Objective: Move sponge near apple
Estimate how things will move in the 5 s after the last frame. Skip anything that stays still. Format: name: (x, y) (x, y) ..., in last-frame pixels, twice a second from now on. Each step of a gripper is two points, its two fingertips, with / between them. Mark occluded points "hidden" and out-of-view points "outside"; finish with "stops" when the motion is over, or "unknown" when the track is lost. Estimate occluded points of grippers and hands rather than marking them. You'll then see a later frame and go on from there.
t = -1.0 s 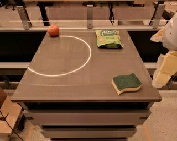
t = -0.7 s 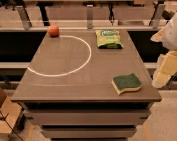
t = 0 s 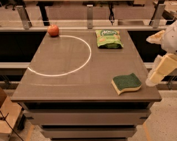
green and yellow sponge: (126, 83) (126, 83) (126, 83) (126, 83) (126, 83) (126, 84) (126, 84) (126, 81) (125, 71) (124, 63) (123, 56)
robot gripper: (149, 83)/(147, 40) (143, 84)/(141, 45) (141, 85)/(139, 47) (136, 88)/(134, 52) (133, 93)/(131, 58) (129, 95)/(128, 65) (125, 92)/(126, 73) (124, 88)/(125, 71) (123, 77)/(124, 62) (121, 69)/(123, 55) (120, 61)/(123, 47)

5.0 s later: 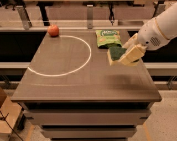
green and yellow sponge: (123, 56) (115, 51) (107, 45) (100, 39) (97, 35) (92, 34) (85, 31) (79, 29) (75, 30) (71, 32) (69, 34)
robot gripper: (120, 61)/(123, 47) (111, 56)/(116, 44) (101, 49)/(107, 39) (95, 42)/(102, 33) (92, 37)/(99, 29) (87, 36)/(93, 28) (80, 33)/(86, 26) (74, 31)/(80, 25) (70, 31)/(76, 26) (67, 33)/(72, 28) (64, 34)/(70, 30)

